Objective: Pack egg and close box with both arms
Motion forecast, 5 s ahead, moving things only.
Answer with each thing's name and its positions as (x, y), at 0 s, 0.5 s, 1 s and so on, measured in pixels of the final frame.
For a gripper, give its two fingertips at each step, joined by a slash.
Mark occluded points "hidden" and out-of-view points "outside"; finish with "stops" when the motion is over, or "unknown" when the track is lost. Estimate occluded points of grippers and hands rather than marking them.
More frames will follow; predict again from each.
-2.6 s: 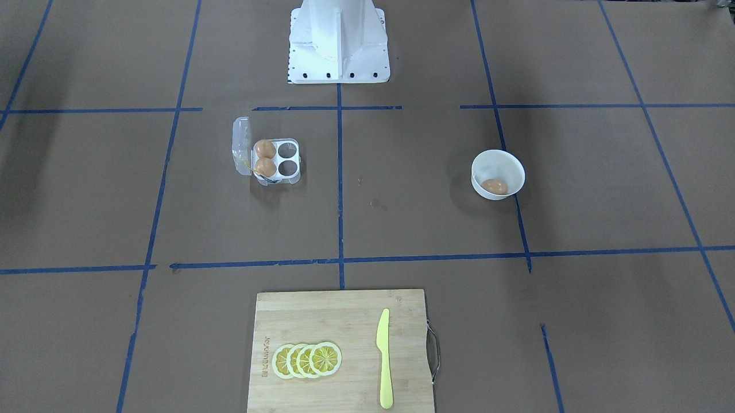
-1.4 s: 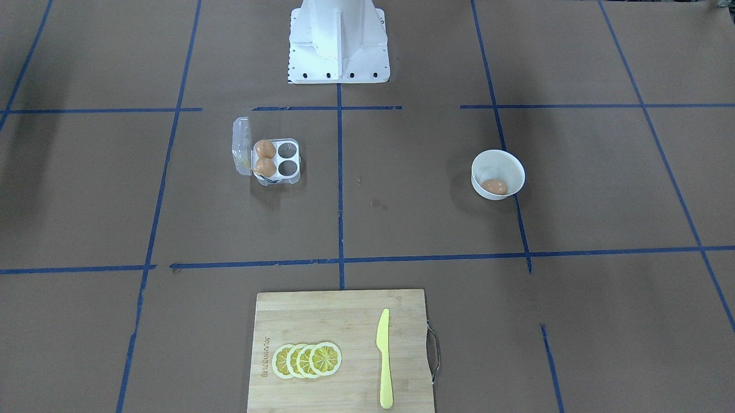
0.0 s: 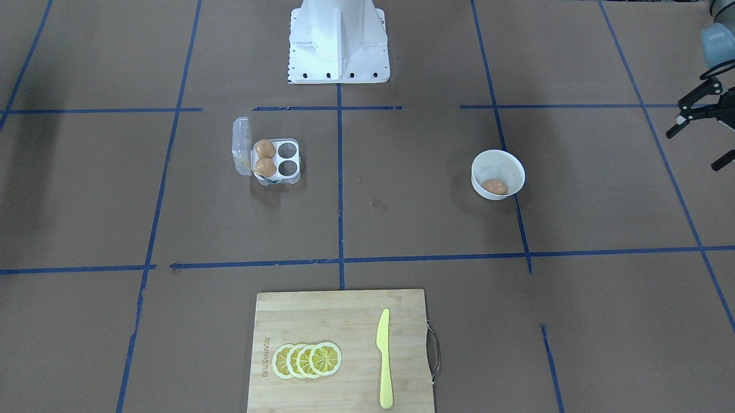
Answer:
robot's left gripper: (710, 169)/(668, 139) (622, 167)/(582, 145) (558, 165)/(532, 159) (522, 167)/(503, 169) (513, 174)/(497, 178) (511, 177)/(492, 181) (505, 180)/(484, 182) (503, 181)/(479, 182) (507, 183)/(482, 182) stops

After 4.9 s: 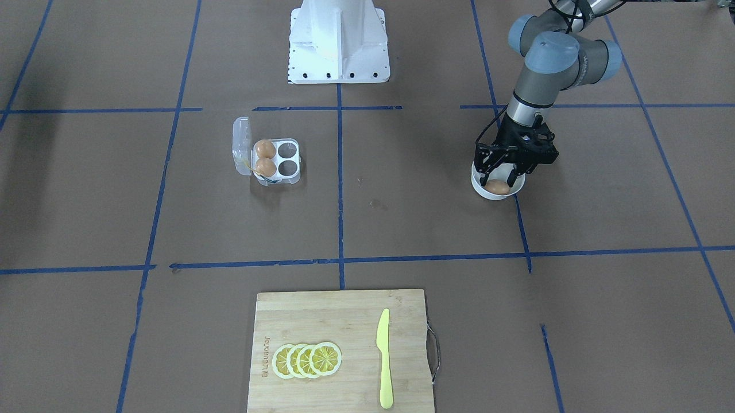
robot's left gripper: (507, 185)/(482, 184) (507, 186)/(482, 185) (504, 186)/(483, 185) (505, 185)/(481, 183) (504, 178)/(478, 176) (504, 177)/(485, 179) (512, 180)/(496, 186) (512, 181)/(500, 191) (511, 183)/(500, 195) (511, 187)/(500, 199) (509, 191)/(498, 202)

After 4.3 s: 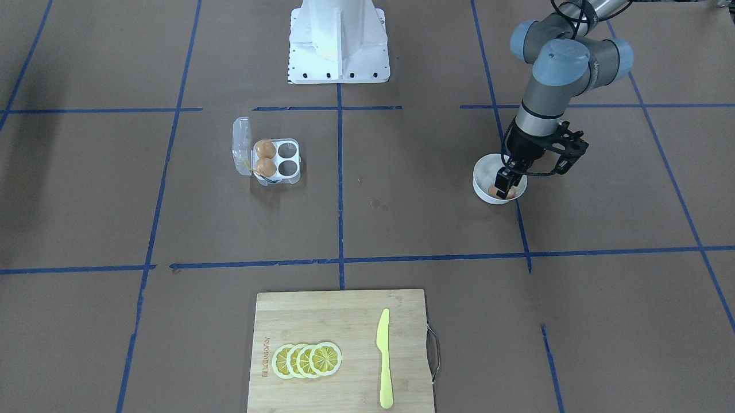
brown egg: (502, 192) (505, 195) (504, 191) (503, 187) (493, 185) (433, 193) (369, 169) (311, 139) (289, 141) stops
robot's left gripper: (512, 185)/(501, 196) (510, 190)/(498, 202) (508, 191)/(497, 202) (502, 180)/(491, 190) (506, 191)/(492, 198) (455, 205)/(432, 200) (378, 182)/(358, 165) (312, 149)/(301, 131) (291, 152)/(284, 137) stops

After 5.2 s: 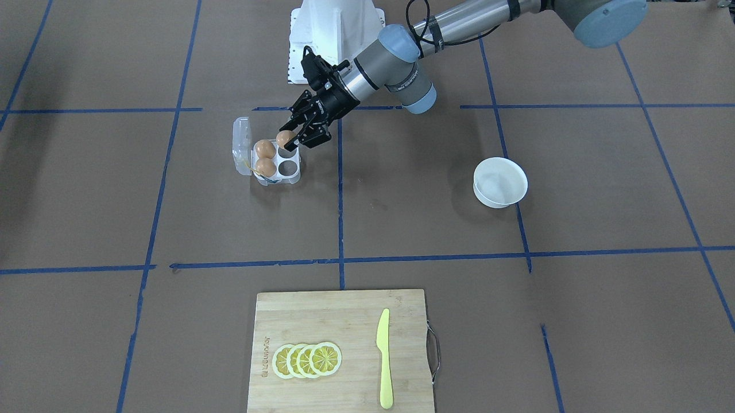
robot's left gripper: (285, 148)/(281, 133) (279, 145)/(275, 131) (277, 144)/(273, 130) (279, 146)/(274, 130) (281, 148)/(275, 128) (282, 147)/(273, 122) (319, 150)/(304, 118) (423, 194)/(392, 162) (602, 225)/(552, 201) outside/(689, 208) outside

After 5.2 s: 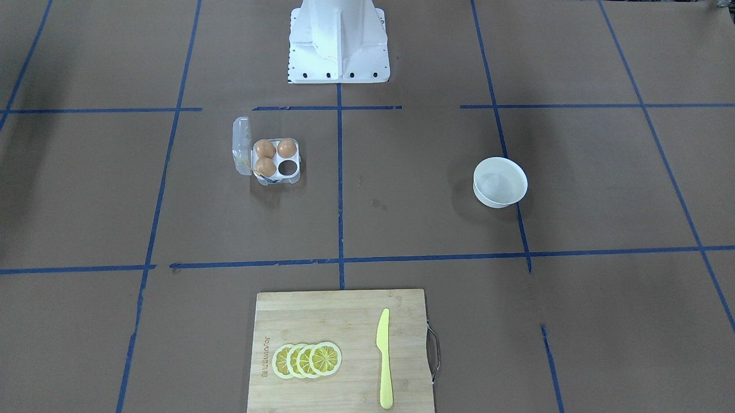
robot's right gripper: outside outside (30, 133)/outside (166, 149)/(128, 157) (251, 146)/(215, 154) (268, 146)/(233, 154) (252, 151)/(215, 155) (157, 161)/(114, 165) outside outside outside

